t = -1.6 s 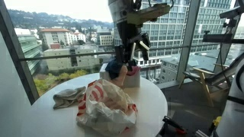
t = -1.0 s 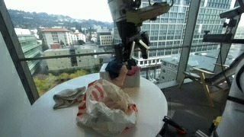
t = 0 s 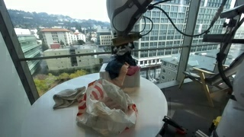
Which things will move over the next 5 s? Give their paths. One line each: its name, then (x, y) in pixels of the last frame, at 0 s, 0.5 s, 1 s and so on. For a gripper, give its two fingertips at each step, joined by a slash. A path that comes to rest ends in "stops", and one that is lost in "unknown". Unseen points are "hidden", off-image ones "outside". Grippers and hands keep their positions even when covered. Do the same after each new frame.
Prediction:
dark navy garment: (117, 67) (118, 66) (118, 66) (119, 66) (119, 66) (120, 66) (121, 64) (122, 63) (123, 57) (125, 50) (130, 42)
gripper: (130, 54)/(118, 57) (128, 53)/(118, 54) (127, 55)/(117, 56) (131, 54)/(121, 53) (129, 56)/(122, 54) (130, 59)/(124, 57) (130, 59)/(127, 58) (132, 56)/(131, 55) (131, 44)/(130, 44) (134, 29)/(133, 29) (140, 12)/(139, 12)

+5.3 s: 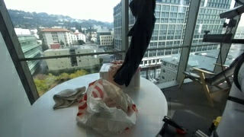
dark navy garment: (136, 39) (163, 45) (133, 43) (122, 44) (117, 48) (112, 52) (111, 57) (111, 63) (110, 73) (110, 82) (110, 88)
gripper: outside outside outside outside outside outside (109, 11)/(108, 10) (118, 29)/(117, 29) (120, 58)/(119, 58) (108, 67)/(106, 67) (93, 57)/(92, 57)

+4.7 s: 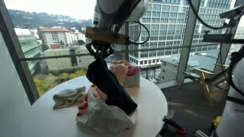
dark navy garment: (110, 86) (111, 90) (112, 95) (113, 99) (112, 102) (112, 105) (113, 108) (114, 109) (113, 107) stops
gripper: (99, 62)/(97, 62) (96, 62)/(95, 62) (108, 73)/(107, 72) (119, 84)/(117, 84) (119, 95)/(117, 95) (108, 95)/(107, 95) (111, 111)/(110, 111) (111, 107)/(104, 111) (118, 90)/(105, 96) (120, 81)/(106, 86) (124, 81)/(112, 85)

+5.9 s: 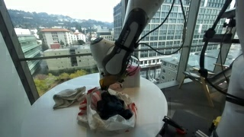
dark navy garment: (113, 107) (113, 107) (113, 108) (113, 108) (113, 108) (113, 108) (114, 106) (115, 104) (115, 104) (114, 103) (113, 101)
white and red plastic bag: (106, 110) (106, 110) (106, 110) (106, 110) (106, 110) (106, 110) (108, 108) (111, 106) (112, 104) (112, 102) (112, 100)
gripper: (120, 87)/(109, 92) (120, 91)/(109, 97) (116, 91)/(105, 97) (115, 90)/(105, 97) (116, 91)/(107, 98) (114, 94)/(110, 97) (117, 92)/(117, 92) (125, 85)/(125, 85) (125, 80)/(125, 80) (124, 70)/(124, 71) (126, 66)/(126, 67)

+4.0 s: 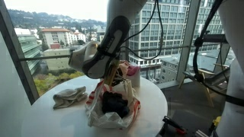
dark navy garment: (115, 104) (114, 103) (113, 101) (113, 100) (114, 99) (115, 98) stops
peach cloth: (118, 73) (118, 73) (118, 73) (118, 73) (118, 73) (118, 73) (118, 73) (118, 73) (118, 73) (118, 71) (118, 66)
white and red plastic bag: (112, 104) (112, 102) (112, 100) (112, 98) (113, 97) stops
gripper: (125, 80)/(125, 80) (124, 70)/(124, 71) (126, 66)/(126, 67) (126, 70)/(126, 72) (132, 58)/(126, 66) (133, 53)/(123, 59) (130, 62)/(120, 64) (124, 64)/(114, 65) (124, 66)/(118, 66) (120, 62)/(120, 62) (119, 51)/(118, 51)

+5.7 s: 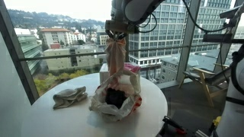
peach cloth: (116, 60) (116, 47) (118, 43) (121, 62) (119, 71) (119, 83) (120, 90) (121, 93) (121, 91) (120, 90) (122, 96)
white and red plastic bag: (116, 97) (116, 97) (115, 97) (115, 98) (115, 98) (115, 99) (116, 100) (116, 102) stops
gripper: (115, 42)/(115, 42) (116, 22)/(115, 22) (117, 10)/(116, 9) (117, 36)/(116, 35) (115, 43)/(114, 43) (113, 64)/(113, 65) (118, 82)/(118, 82) (115, 79)/(115, 79) (112, 66)/(112, 66) (115, 73)/(114, 73) (119, 81)/(118, 81)

